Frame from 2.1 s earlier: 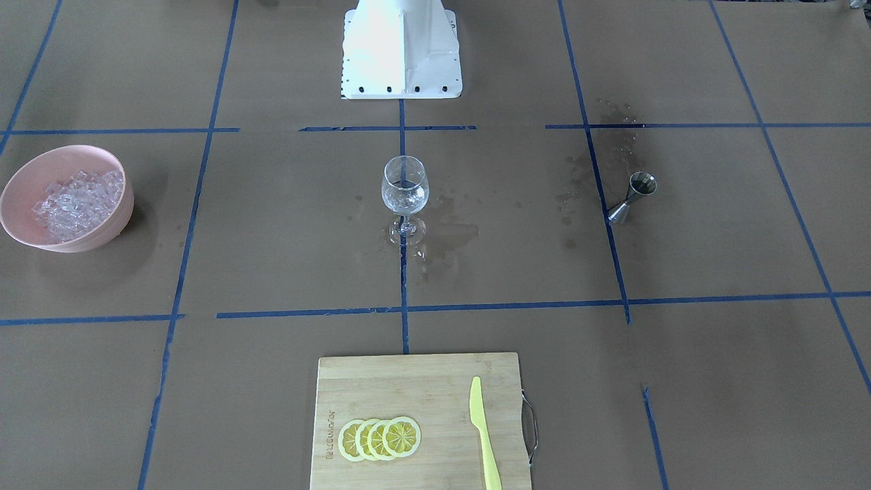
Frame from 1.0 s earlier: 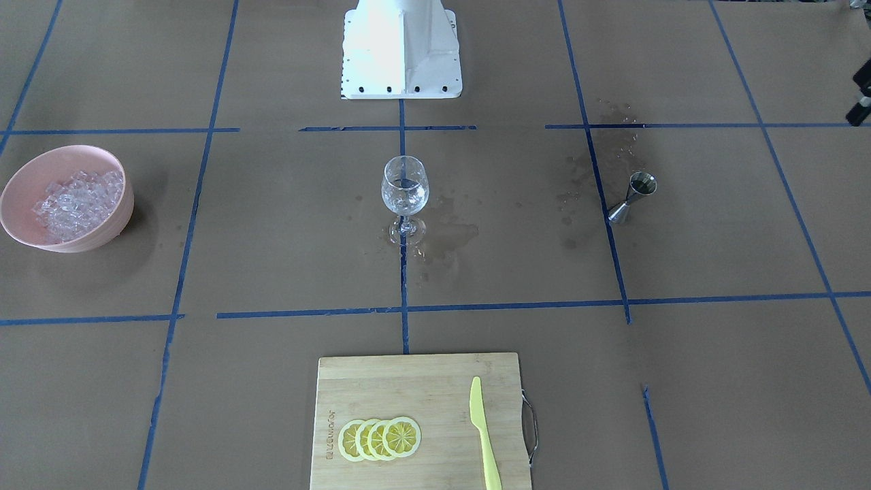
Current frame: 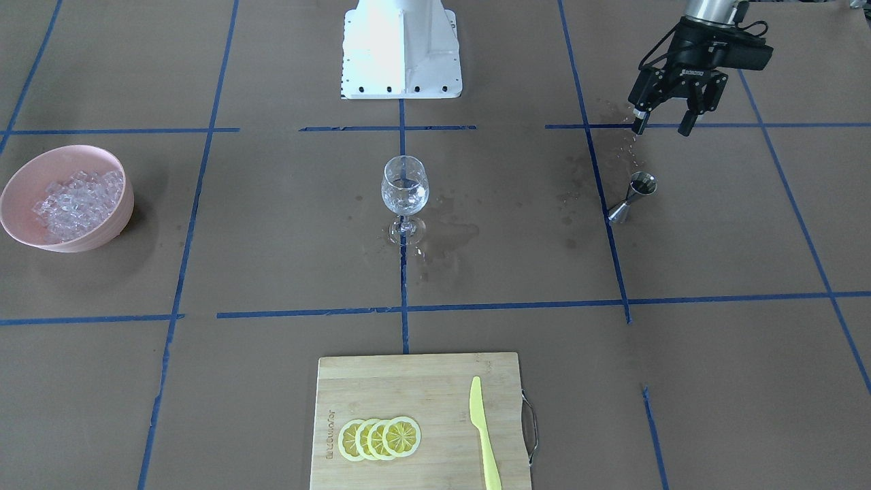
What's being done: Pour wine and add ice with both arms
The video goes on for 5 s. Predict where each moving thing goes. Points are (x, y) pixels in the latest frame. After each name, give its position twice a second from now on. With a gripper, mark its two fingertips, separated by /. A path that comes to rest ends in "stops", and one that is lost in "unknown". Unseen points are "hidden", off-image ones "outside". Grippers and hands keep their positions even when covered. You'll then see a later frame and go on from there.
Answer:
steel jigger: (633, 197) (633, 197) (633, 197) (633, 197) (633, 197) (633, 197) (633, 197) (633, 197) (633, 193) (634, 184) (644, 173)
robot's left gripper: (684, 135)/(640, 133) (653, 133)/(611, 134) (647, 155)/(607, 158) (647, 177)/(609, 180) (640, 189)/(602, 193) (655, 198)/(618, 203) (653, 204)/(617, 209) (649, 208)/(615, 213) (642, 212)/(625, 215) (636, 203)/(626, 204) (648, 190)/(637, 192)

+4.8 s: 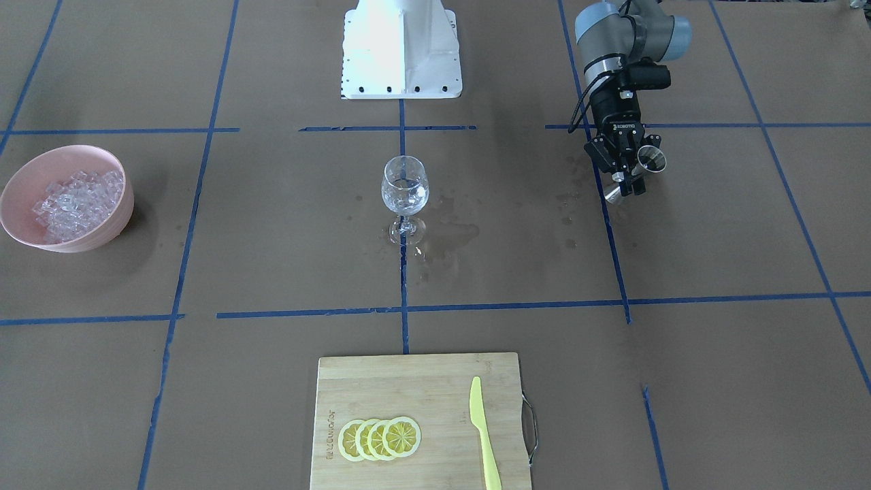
steel jigger: (636, 174) (660, 172) (620, 167) (573, 162) (526, 157) (499, 154) (475, 150) (459, 149) (455, 151) stops
robot's left gripper: (641, 194)/(630, 195) (667, 192)/(655, 194) (647, 201)/(632, 203) (591, 199)/(577, 199) (535, 188)/(520, 187) (484, 169)/(470, 168) (468, 170)/(455, 170) (468, 173)/(457, 174) (462, 172)/(454, 175) stops
robot's right gripper: outside outside outside (42, 176)/outside (60, 181)/(6, 180) stops

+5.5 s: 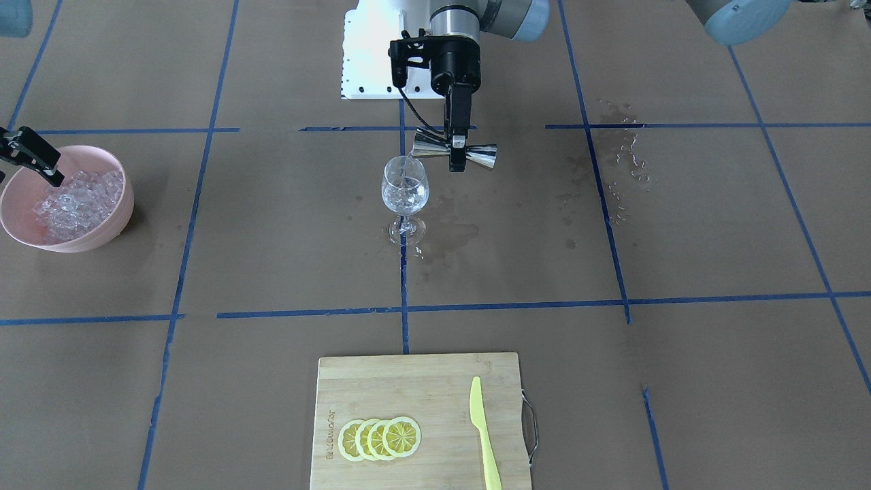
steel jigger: (453, 151) (451, 147) (454, 144) (467, 142) (507, 145) (547, 148) (587, 151) (624, 152) (634, 152) (644, 151) (649, 152)
robot's left gripper: (459, 166)/(458, 171) (455, 163)/(454, 168) (457, 159)/(455, 165) (470, 158)/(466, 163) (508, 162)/(503, 168) (554, 165)/(545, 170) (595, 167)/(585, 172) (634, 168)/(623, 173) (638, 168)/(627, 173) (655, 167)/(644, 172) (660, 168)/(649, 173)
robot's right gripper: (64, 181)/(11, 179) (64, 181)/(11, 179) (66, 180)/(13, 179) (66, 181)/(12, 179) (70, 184)/(16, 181) (75, 189)/(20, 186) (84, 195)/(31, 191) (95, 205)/(47, 203) (92, 200)/(44, 196) (95, 196)/(51, 193) (93, 199)/(59, 196)

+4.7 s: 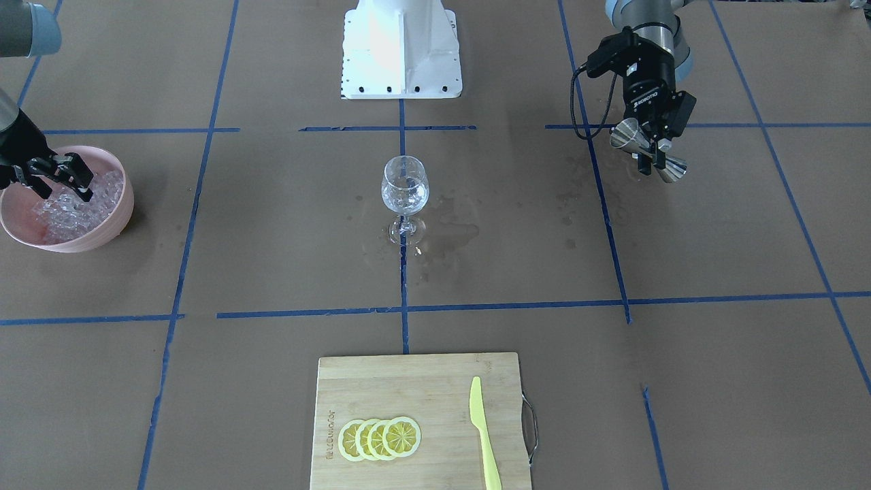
steel jigger: (648, 151) (650, 152) (652, 152) (653, 153) (655, 155) (657, 161) (659, 167) (661, 174) (660, 181) (658, 188) (655, 189)
clear ice cube: (64, 201) (64, 201) (64, 201) (63, 199) (62, 196) (60, 185) (58, 173) (56, 163) (62, 159) (71, 157) (94, 157)
robot's left gripper: (658, 167)/(647, 172) (661, 168)/(649, 173) (665, 170)/(652, 174) (666, 171)/(652, 174) (661, 176)/(647, 177) (656, 182)/(643, 181) (662, 192)/(650, 191) (662, 198)/(651, 197) (664, 207)/(653, 206) (660, 210)/(649, 209) (657, 212)/(646, 211)
robot's right gripper: (95, 197)/(55, 194) (92, 200)/(61, 197) (84, 200)/(71, 199) (83, 198)/(71, 197) (83, 195)/(70, 195) (85, 185)/(72, 185) (73, 169)/(60, 170) (78, 161)/(65, 163) (83, 157)/(70, 159) (88, 155)/(75, 157) (104, 156)/(92, 159)

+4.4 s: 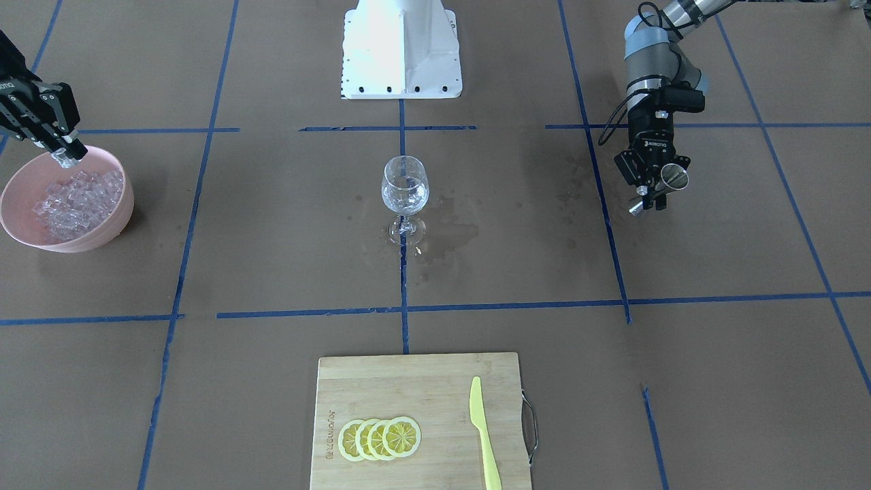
steel jigger: (659, 188) (655, 189) (652, 191) (647, 192) (642, 194) (638, 196) stops
clear ice cube: (67, 157) (90, 157) (115, 157) (160, 157) (168, 157) (175, 157) (181, 157) (188, 155) (222, 156) (255, 157) (288, 158)
robot's left gripper: (660, 209)/(650, 209) (658, 212)/(647, 211) (653, 211)/(643, 211) (650, 211)/(638, 211) (643, 213)/(630, 212) (641, 214)/(625, 213) (647, 213)/(614, 210) (654, 207)/(609, 202) (669, 188)/(623, 182) (664, 171)/(621, 162) (658, 139)/(618, 127)
robot's right gripper: (87, 155)/(75, 157) (100, 156)/(87, 159) (137, 154)/(125, 158) (181, 153)/(169, 158) (193, 155)/(181, 161) (197, 154)/(185, 160) (199, 154)/(187, 160) (204, 151)/(192, 157) (226, 149)/(214, 155) (266, 147)/(253, 153) (309, 155)/(295, 161)

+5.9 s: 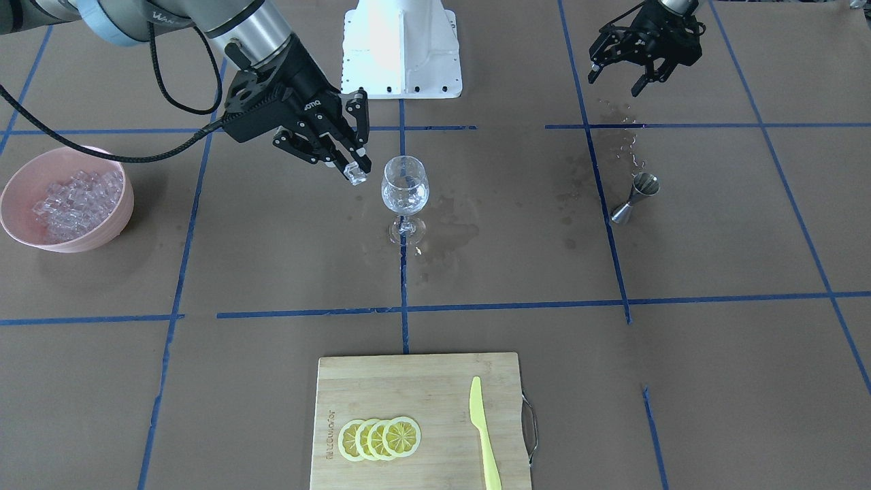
clear ice cube: (355, 173) (380, 157) (391, 156) (400, 156) (402, 173) (404, 190) stops
robot's left gripper: (632, 94)/(592, 82) (634, 86)/(594, 72) (637, 80)/(597, 65) (638, 76)/(598, 60) (635, 77)/(595, 60) (649, 102)/(603, 86) (704, 144)/(642, 131) (826, 195)/(753, 181) outside outside outside
robot's right gripper: (369, 170)/(354, 175) (394, 152)/(381, 157) (404, 148)/(391, 153) (414, 153)/(400, 158) (426, 149)/(393, 161) (431, 141)/(380, 160) (409, 147)/(356, 164) (307, 191)/(248, 204) (152, 220)/(81, 234) outside outside

